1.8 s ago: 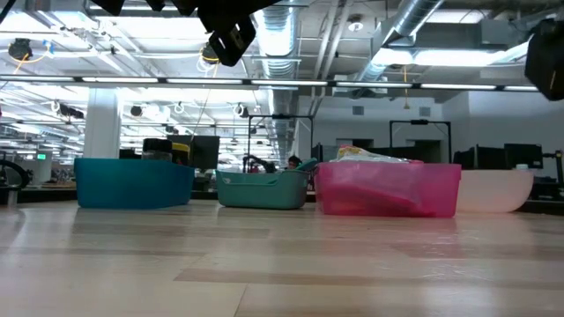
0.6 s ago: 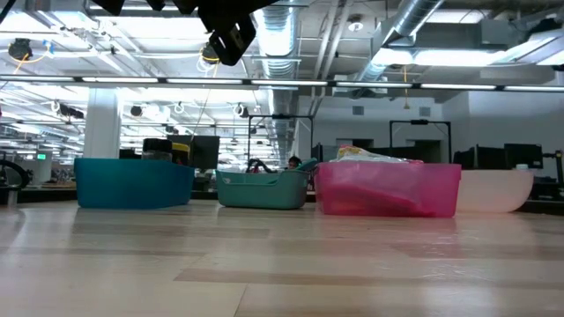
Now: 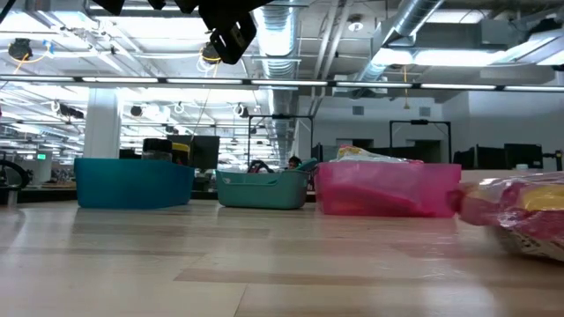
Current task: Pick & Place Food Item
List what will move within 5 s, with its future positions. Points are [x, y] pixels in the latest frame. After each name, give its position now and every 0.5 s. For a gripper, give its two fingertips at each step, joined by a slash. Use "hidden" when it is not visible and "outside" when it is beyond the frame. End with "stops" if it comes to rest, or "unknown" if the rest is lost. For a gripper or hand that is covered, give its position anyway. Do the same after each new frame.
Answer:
red ramen packet: [532, 215] [504, 214] stops
robot's right gripper: outside outside outside outside outside outside outside outside outside/[558, 145] outside outside

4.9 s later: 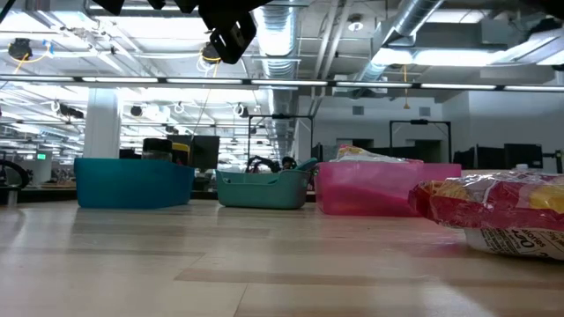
red ramen packet: [504, 214] [506, 212] [505, 212] [504, 213] [503, 213] [508, 193] [516, 167] [491, 94] [443, 33] [423, 43] [412, 69]
robot's right gripper: outside outside outside/[549, 195] [549, 219]/[512, 193] [520, 208]/[508, 199] [512, 197]/[511, 197] [496, 121]/[496, 121] [459, 35]/[459, 35] outside outside [386, 23]/[386, 23]

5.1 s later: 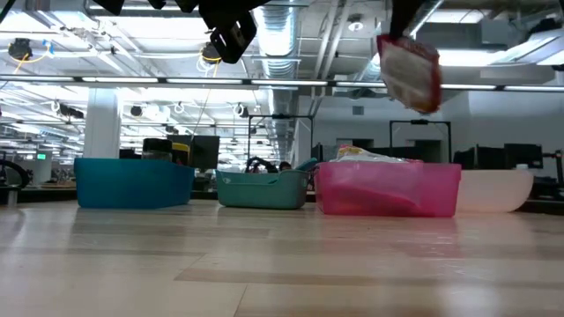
red ramen packet: [410, 74] [399, 99] [389, 123] [382, 129] [376, 134] [373, 142] [371, 149] stops
robot's right gripper: [392, 36]/[392, 36] [393, 82]/[393, 82] [388, 92]/[388, 92] [380, 105]/[380, 105] [350, 115]/[350, 115] [339, 132]/[339, 132] [340, 140]/[340, 140] [341, 140]/[343, 140] [344, 121]/[346, 121] [355, 75]/[357, 79] [386, 57]/[386, 57]

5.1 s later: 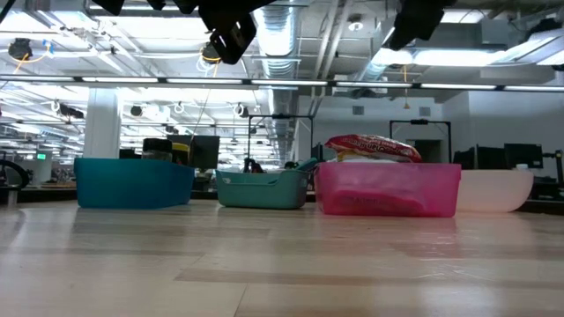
robot's left gripper: outside [298, 30]/[295, 14] outside outside outside outside outside outside outside outside outside
robot's right gripper: [391, 52]/[391, 53] [394, 1]/[394, 1] outside outside outside outside outside outside outside outside outside

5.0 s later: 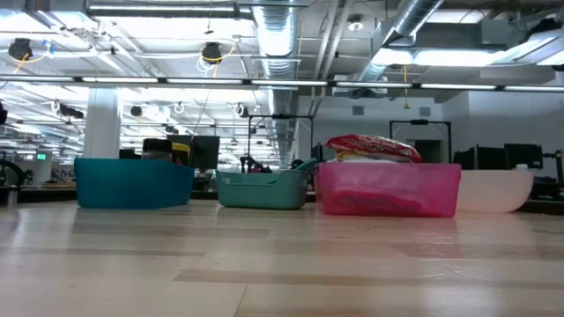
robot's left gripper: outside outside outside outside outside [133, 20]/[133, 20] [136, 42]/[136, 42] stops
robot's right gripper: outside outside outside outside outside [454, 46]/[454, 46] [453, 76]/[453, 76] stops

